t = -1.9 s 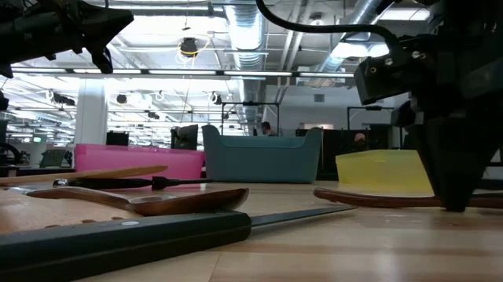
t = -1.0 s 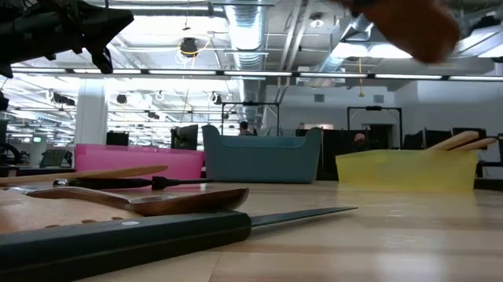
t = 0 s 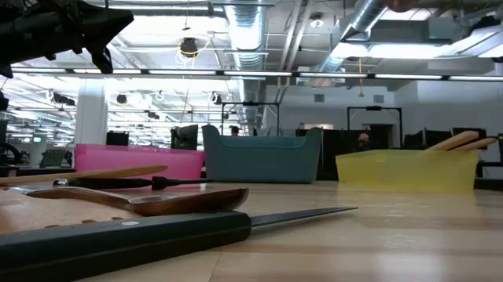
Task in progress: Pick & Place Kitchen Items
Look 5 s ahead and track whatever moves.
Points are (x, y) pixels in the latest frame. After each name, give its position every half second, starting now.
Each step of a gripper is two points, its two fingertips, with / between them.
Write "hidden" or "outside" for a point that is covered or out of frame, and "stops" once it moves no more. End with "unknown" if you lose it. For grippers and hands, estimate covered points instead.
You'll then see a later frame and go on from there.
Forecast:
dark wooden spoon: (399, 2) (399, 2) hidden hidden hidden hidden hidden hidden (231, 30) (230, 45) hidden
robot's right gripper: outside outside outside outside outside outside outside outside outside (239, 71)/(242, 71) outside

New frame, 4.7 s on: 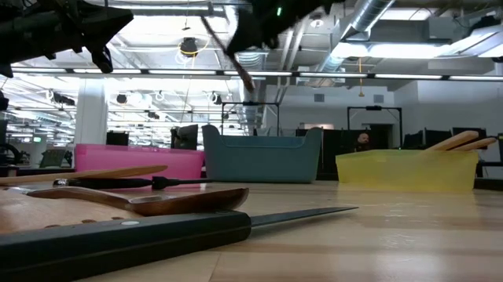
dark wooden spoon: (229, 55) hidden hidden hidden hidden hidden hidden (242, 3) (232, 5) (223, 8) (215, 9)
robot's left gripper: (141, 9)/(141, 9) (141, 9)/(140, 9) (140, 9)/(140, 9) outside outside outside outside outside outside outside outside
robot's right gripper: (231, 57)/(232, 57) outside outside outside outside outside outside outside outside outside outside

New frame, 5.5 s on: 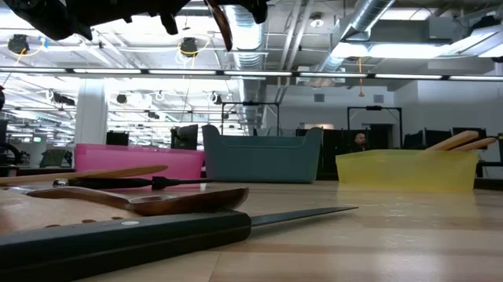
dark wooden spoon: (215, 10) (218, 9) (207, 43) (179, 89) (161, 110) (147, 136) (144, 146) hidden hidden hidden hidden
robot's left gripper: outside outside (216, 15)/(216, 14) (188, 73)/(189, 73) (170, 93)/(170, 93) (159, 128)/(160, 128) (151, 145)/(152, 145) (148, 144)/(154, 145) (171, 101)/(182, 90) (174, 31)/(166, 2) (142, 82)/(125, 58)

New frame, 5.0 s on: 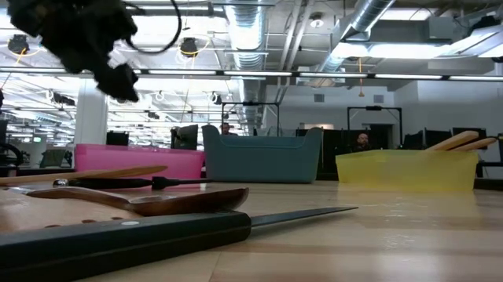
light wooden spatula: (69, 175) (69, 175) (69, 175) (70, 175) (76, 175) (86, 162) (98, 141) (116, 113) (143, 52) (152, 10) hidden
robot's left gripper: (142, 82)/(125, 58) (107, 137)/(86, 121) (107, 139)/(86, 126) (78, 168)/(55, 161) (77, 170)/(67, 167) (84, 165)/(81, 164) (108, 148)/(106, 146) (137, 107)/(136, 103) (176, 43)/(175, 38) outside outside

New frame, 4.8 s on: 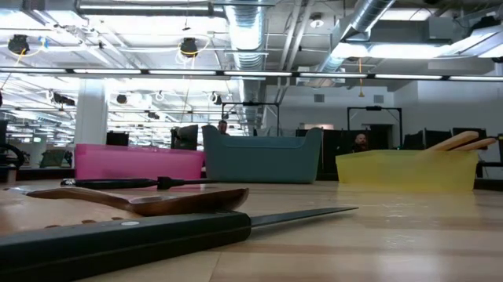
light wooden spatula: hidden hidden (157, 78) (134, 106) (112, 134) (115, 146) (118, 155) stops
robot's left gripper: outside outside (174, 70)/(177, 68) (136, 107)/(140, 106) (129, 130)/(132, 130) (125, 137)/(131, 138) (140, 131)/(151, 129) (170, 77)/(174, 62) (161, 98)/(163, 88) (150, 156)/(152, 158) (139, 178)/(140, 179)

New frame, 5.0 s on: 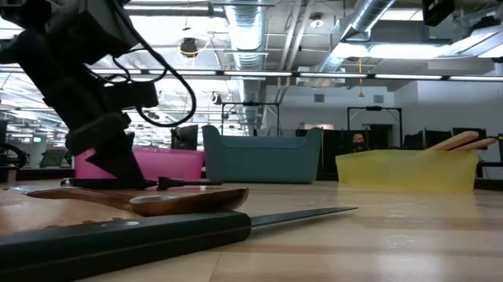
black-handled carving fork: (141, 184) hidden hidden hidden hidden hidden (216, 12) (230, 60) (249, 115) (258, 130) (261, 139)
robot's left gripper: (139, 178)/(140, 179) (154, 133)/(155, 132) outside outside outside (195, 1)/outside (207, 9)/(210, 7) (239, 53)/(241, 52) (249, 114)/(251, 114) (261, 130)/(263, 130) (256, 142)/(258, 142)

